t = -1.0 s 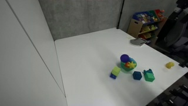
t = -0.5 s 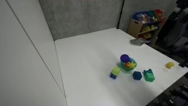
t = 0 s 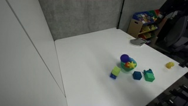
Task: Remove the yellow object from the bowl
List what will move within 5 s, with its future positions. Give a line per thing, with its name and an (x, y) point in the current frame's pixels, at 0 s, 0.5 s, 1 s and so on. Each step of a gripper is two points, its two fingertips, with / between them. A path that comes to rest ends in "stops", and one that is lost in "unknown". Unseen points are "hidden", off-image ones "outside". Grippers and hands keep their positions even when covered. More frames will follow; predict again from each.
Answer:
gripper: (172, 24)/(158, 24) (162, 30)/(148, 32) (155, 39)/(143, 42) (148, 46)/(138, 47) (147, 46)/(137, 47) (147, 48)/(138, 50) (144, 52)/(135, 54) (140, 58)/(132, 60) (139, 63)/(131, 65) (137, 63)/(129, 65) (134, 65)/(129, 66)

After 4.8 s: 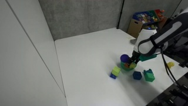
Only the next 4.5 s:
yellow star-shaped toy: (132, 65) (131, 64) (134, 60) (137, 54) (140, 49) (146, 52) (146, 55) (144, 58) stops
gripper: (136, 64)/(129, 66) (133, 64)/(129, 65) (132, 60)/(128, 61) (134, 53)/(130, 53) (142, 49)/(139, 49) (148, 52)/(145, 52) (150, 53)/(143, 53) (149, 53)/(141, 53) (151, 49)/(143, 49) (156, 41)/(148, 42)

